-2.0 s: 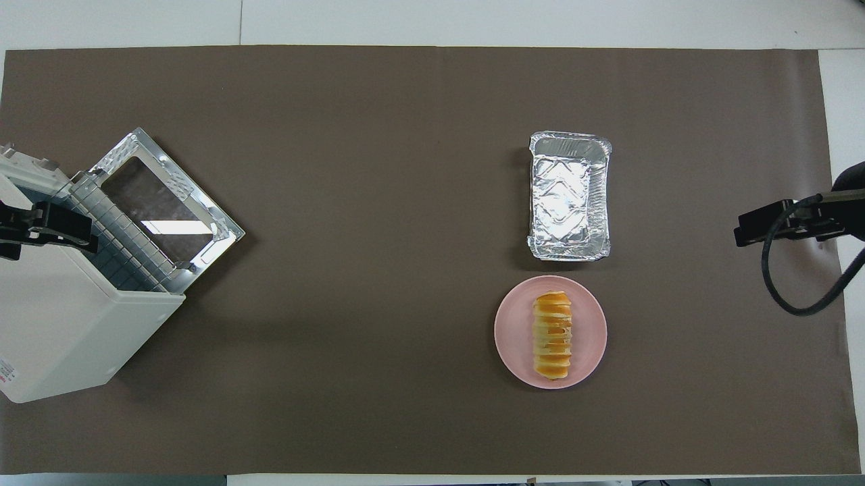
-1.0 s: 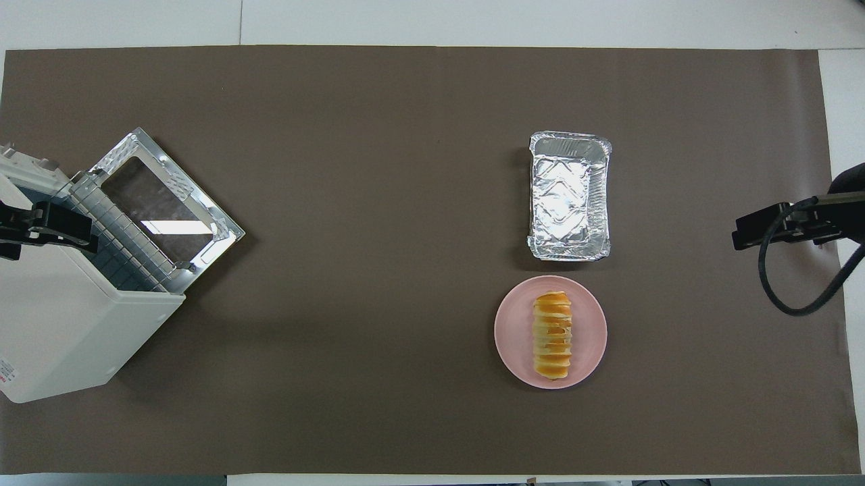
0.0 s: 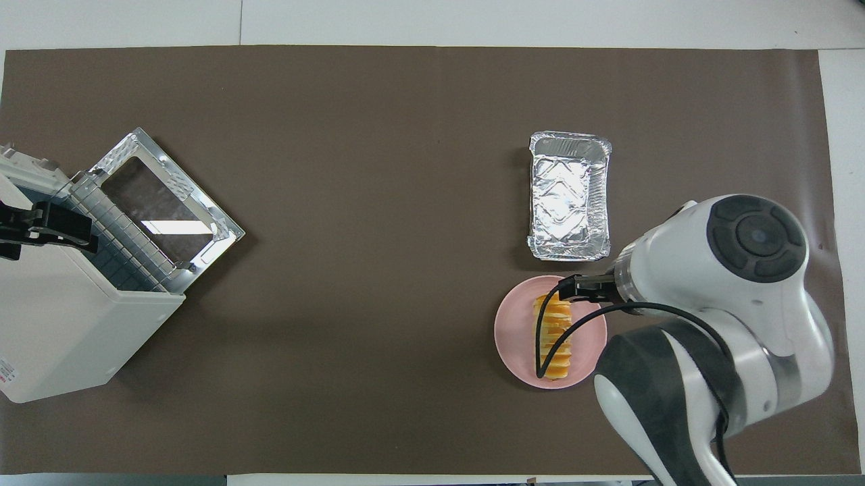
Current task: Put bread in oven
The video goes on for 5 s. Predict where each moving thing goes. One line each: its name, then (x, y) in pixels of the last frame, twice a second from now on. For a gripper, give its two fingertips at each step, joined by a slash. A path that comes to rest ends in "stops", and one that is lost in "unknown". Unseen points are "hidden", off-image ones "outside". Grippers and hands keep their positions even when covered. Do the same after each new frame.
golden ridged bread loaf: (551, 335) (551, 335) (551, 335) (550, 332) (545, 314) (561, 269) (570, 222) (582, 193) (575, 190) (569, 191) (568, 191)
robot's right gripper: (604, 295)/(548, 294) (585, 304)/(536, 302) (578, 308)/(530, 308) (555, 310)/(541, 310) (545, 293)/(540, 293) (571, 219)/(565, 219) (574, 182)/(569, 183) (585, 166)/(580, 166) (576, 164)/(572, 165) (575, 168)/(555, 173) (607, 166)/(560, 175)

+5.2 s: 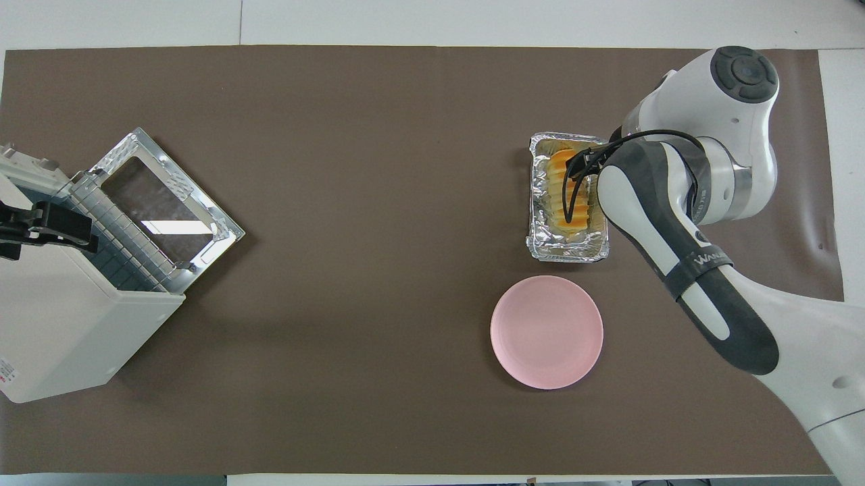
golden ridged bread loaf: (568, 192) (568, 192) (568, 192) (571, 191) (576, 190) (558, 178) (456, 194) (378, 227) (372, 231) stops
aluminium foil tray: (569, 197) (569, 197) (569, 197) (571, 198) (574, 200) (557, 187) (447, 201) (368, 236) stops
robot's left gripper: (87, 243)/(14, 250) (87, 243)/(14, 250) (87, 243)/(14, 250) (87, 243)/(14, 250) (87, 243)/(14, 250) (87, 243)/(14, 250) (87, 243)/(14, 250) (87, 243)/(14, 250) (87, 243)/(14, 250) (87, 244)/(13, 251) (180, 220)/(110, 222)
robot's right gripper: (625, 166)/(578, 174) (630, 183)/(585, 193) (616, 194)/(596, 199) (604, 195)/(603, 196) (610, 188)/(609, 188) (563, 177)/(562, 178) (440, 212)/(439, 212) (402, 233)/(401, 233) (406, 240)/(398, 240) (435, 230)/(387, 223) (575, 178)/(517, 160)

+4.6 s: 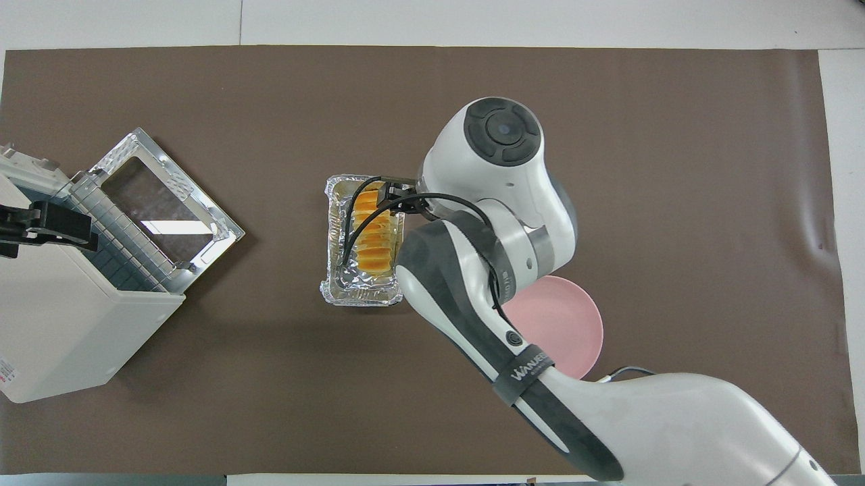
golden ridged bread loaf: (372, 231) (372, 231) (372, 231) hidden hidden hidden hidden (338, 212) (265, 188) (191, 176) (145, 194)
aluminium foil tray: (365, 240) (365, 240) (365, 240) (365, 240) (365, 240) (365, 240) (365, 240) (340, 228) (255, 200) (184, 191) (138, 208)
robot's left gripper: (87, 242)/(11, 249) (224, 208)/(155, 211) (379, 198)/(323, 200) (414, 238)/(364, 236) (417, 247)/(377, 246) (411, 249)/(384, 249) (398, 250)/(397, 250) (379, 244)/(378, 244) (303, 187)/(302, 187) (198, 169)/(197, 169) (154, 180)/(153, 180)
robot's right gripper: (450, 219)/(398, 209) (605, 176)/(547, 158) (752, 182)/(688, 183) (820, 218)/(748, 230) (836, 219)/(763, 230) stops

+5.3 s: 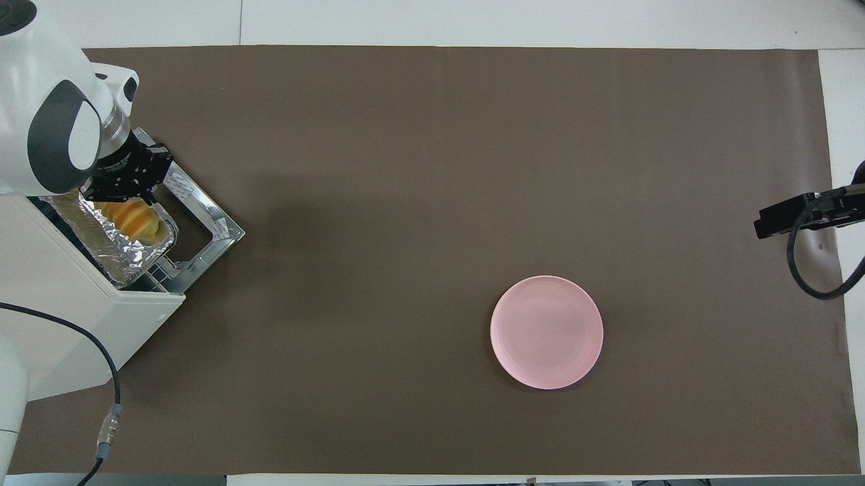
golden ridged bread loaf: (122, 209) (113, 223) (102, 239) (101, 237) (100, 236) (99, 239) (97, 238) stops
aluminium foil tray: (114, 223) (105, 229) (93, 235) stops
robot's left gripper: (148, 195)/(147, 195) (132, 221)/(131, 221) (131, 230)/(130, 231) (127, 226)/(126, 226) (123, 226)/(122, 227) (125, 226)/(114, 232) (143, 201)/(90, 229) (140, 168)/(81, 196) (87, 192)/(10, 207) (88, 211)/(14, 217) (82, 232)/(7, 236)

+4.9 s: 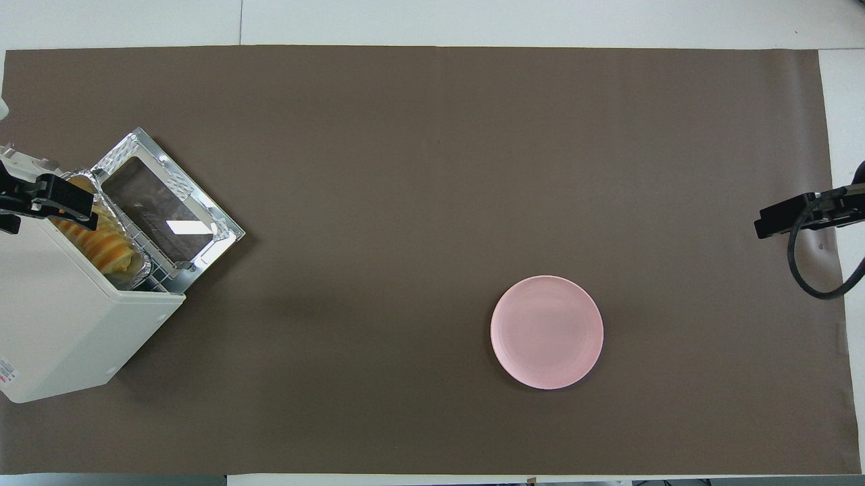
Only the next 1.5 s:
robot's left gripper: (84, 228)/(9, 232) (78, 244)/(2, 248) (80, 231)/(4, 232) (96, 227)/(23, 226)

